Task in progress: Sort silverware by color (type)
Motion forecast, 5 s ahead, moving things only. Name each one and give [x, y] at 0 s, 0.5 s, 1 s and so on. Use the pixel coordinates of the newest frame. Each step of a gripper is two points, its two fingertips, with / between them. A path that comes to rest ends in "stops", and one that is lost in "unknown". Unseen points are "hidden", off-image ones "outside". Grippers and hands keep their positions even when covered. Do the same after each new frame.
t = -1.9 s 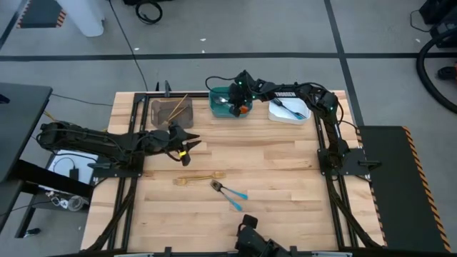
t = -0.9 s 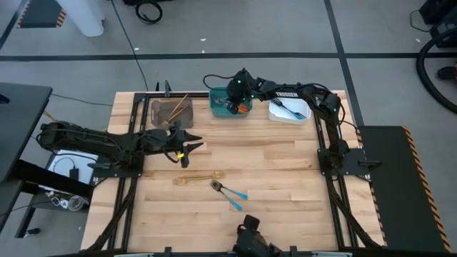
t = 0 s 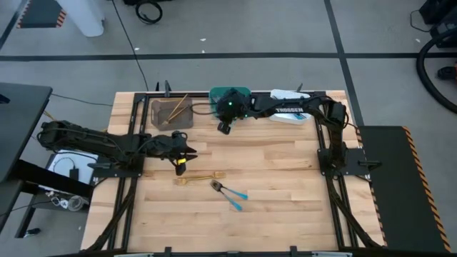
robot's left gripper: [196, 152]/[197, 156] [194, 159]/[194, 163] [193, 162]/[193, 165] [191, 169]/[191, 173] [195, 168]/[196, 172] [198, 171]/[199, 175] [197, 172]/[198, 176] [196, 173]/[197, 177] [198, 176]/[198, 180] [196, 173]/[196, 177] [196, 171]/[196, 175]
robot's right gripper: [217, 117]/[218, 113] [213, 139]/[214, 135] [211, 158]/[212, 153] [213, 174]/[213, 169] [221, 179]/[221, 174] [224, 177]/[224, 173] [222, 177]/[222, 172] stops

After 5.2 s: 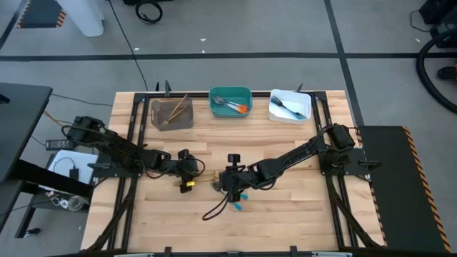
gold fork: [203, 177] [203, 177] [202, 176] [200, 172] [199, 168] [197, 163] [192, 153] [184, 144] [180, 132] [179, 122] [179, 115]
robot's left gripper: [198, 171]/[198, 175] [203, 170]/[204, 174] [203, 174]/[203, 177] [201, 176]/[201, 176] [196, 172]/[196, 172] [195, 165]/[195, 165] [192, 154]/[192, 154] [187, 141]/[187, 141] [180, 124]/[180, 124] [179, 116]/[179, 116] [180, 111]/[180, 111]
robot's right gripper: [220, 179]/[220, 174] [220, 179]/[220, 174] [221, 181]/[221, 176] [222, 180]/[222, 176] [224, 179]/[224, 175] [228, 177]/[228, 173] [230, 174]/[230, 171] [230, 174]/[230, 170] stops

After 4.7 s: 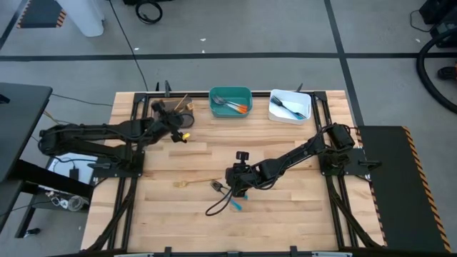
gold fork: [179, 119] [179, 113] [173, 109] [171, 109] [171, 111] [172, 114] stops
robot's left gripper: [178, 113]/[178, 113] [180, 109]/[180, 110] [175, 105]/[175, 105] [173, 107]/[173, 108] [173, 108]/[173, 109] [173, 111]/[174, 112] [172, 107]/[176, 112] [175, 109]/[179, 113] [175, 105]/[180, 109] [176, 102]/[180, 106] [180, 108]/[182, 110]

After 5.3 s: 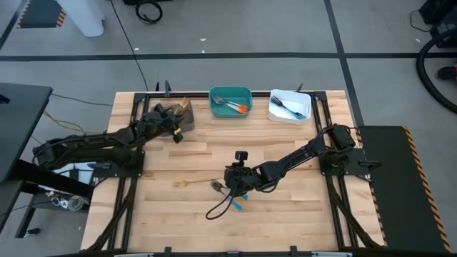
robot's left gripper: [183, 115]/[184, 117] [189, 141]/[190, 143] [190, 160]/[190, 162] [190, 166]/[190, 168] [189, 170]/[189, 174] [195, 177]/[196, 181] [196, 177]/[197, 185] [195, 178]/[197, 184] [194, 179]/[195, 183] [194, 181]/[194, 181] [191, 178]/[191, 178]

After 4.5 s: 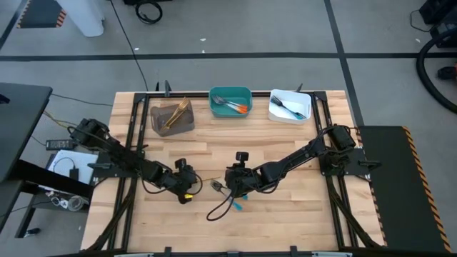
gold fork: [196, 181] [192, 175] [188, 168] [185, 163] [184, 161] [184, 158] [184, 153] [187, 147] [191, 143] [194, 141] [194, 136]
robot's left gripper: [194, 181]/[194, 181] [191, 178]/[191, 178] [189, 169]/[189, 169] [188, 162]/[188, 162] [188, 160]/[188, 160] [190, 157]/[191, 158] [190, 151]/[190, 151] [189, 143]/[189, 143] [191, 144]/[191, 144] [195, 143]/[195, 143] [197, 136]/[197, 136]
robot's right gripper: [227, 171]/[227, 168] [227, 171]/[227, 168] [227, 172]/[227, 168] [227, 172]/[227, 168] [227, 172]/[227, 168] [226, 172]/[226, 168] [224, 172]/[224, 169] [224, 180]/[224, 176] stops

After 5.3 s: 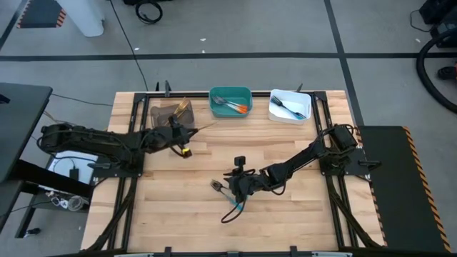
gold fork: [193, 131] [197, 128] [202, 128] [200, 117] [194, 114] [184, 115] [177, 114] [177, 111] [176, 110] [174, 113] [171, 115]
robot's left gripper: [197, 131]/[198, 131] [201, 128]/[201, 128] [207, 128]/[207, 128] [203, 118]/[203, 118] [195, 113]/[196, 114] [191, 113]/[191, 113] [185, 111]/[185, 112] [179, 109]/[180, 110] [176, 111]/[176, 112] [175, 113]/[175, 113] [174, 115]/[175, 116]

